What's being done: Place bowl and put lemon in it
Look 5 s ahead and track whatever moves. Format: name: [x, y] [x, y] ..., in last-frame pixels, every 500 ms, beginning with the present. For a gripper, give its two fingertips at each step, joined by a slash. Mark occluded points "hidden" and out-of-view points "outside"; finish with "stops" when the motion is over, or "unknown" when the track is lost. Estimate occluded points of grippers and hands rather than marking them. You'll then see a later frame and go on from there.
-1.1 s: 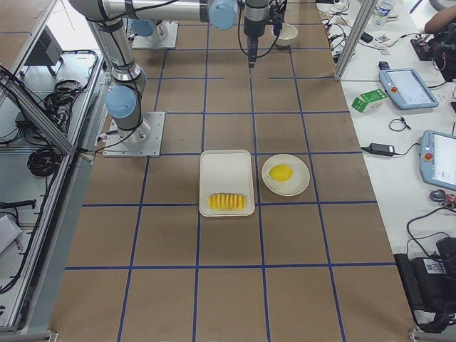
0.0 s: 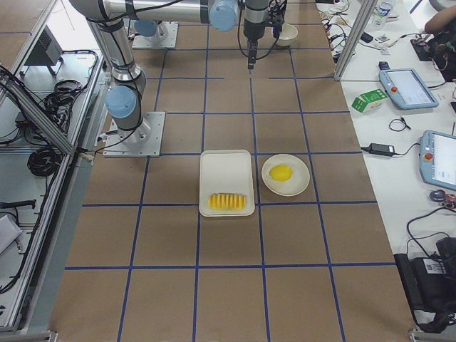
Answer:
white bowl: [285, 35] [285, 35] [285, 35] [285, 35] [285, 35] [283, 35] [279, 34] [267, 48] [255, 61] [254, 66] hidden
yellow lemon: [281, 172] [281, 172] [281, 172] [281, 172] [281, 172] [281, 172] [281, 172] [279, 173] [276, 174] [274, 167] [273, 148]
robot's left gripper: outside/[262, 1] [279, 7]/[280, 16] [282, 18]/[284, 25] [282, 26]/[283, 33] [283, 33]/[283, 34] [285, 30]/[285, 30] [278, 29]/[278, 29] [265, 43]/[265, 43] [255, 55]/[255, 55] [253, 59]/[253, 59] [253, 58]/[254, 60]
robot's right gripper: [251, 54]/[251, 69] [251, 55]/[251, 69] [259, 75]/[255, 91] [265, 102]/[260, 118] [276, 125]/[273, 142] [281, 153]/[283, 171] [281, 162]/[284, 180] [282, 168]/[284, 185] [278, 170]/[278, 183] [276, 164]/[276, 177] [275, 142]/[275, 155]

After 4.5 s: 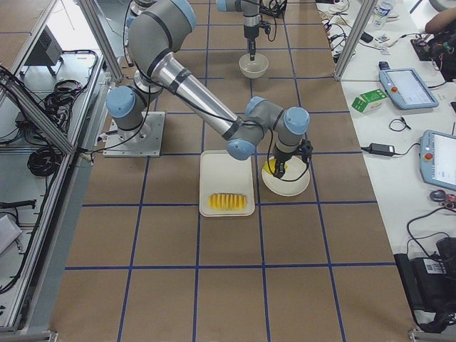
yellow lemon: [274, 167] [273, 147] [271, 126] [269, 99] [265, 75] [260, 62] [259, 62] [258, 61] [256, 66] [253, 68] [253, 68]
robot's left gripper: [253, 59]/[253, 59] [253, 57]/[254, 60] [257, 31]/[259, 38] [256, 1]/[257, 10] outside stops
robot's right gripper: [276, 163]/[276, 176] [275, 140]/[274, 153] [273, 124]/[272, 137] [272, 99]/[271, 111] [266, 71]/[263, 81] [262, 57]/[260, 67] [262, 55]/[261, 64] [259, 57]/[259, 65] [257, 59]/[257, 68] [261, 50]/[260, 63] [266, 53]/[264, 66]

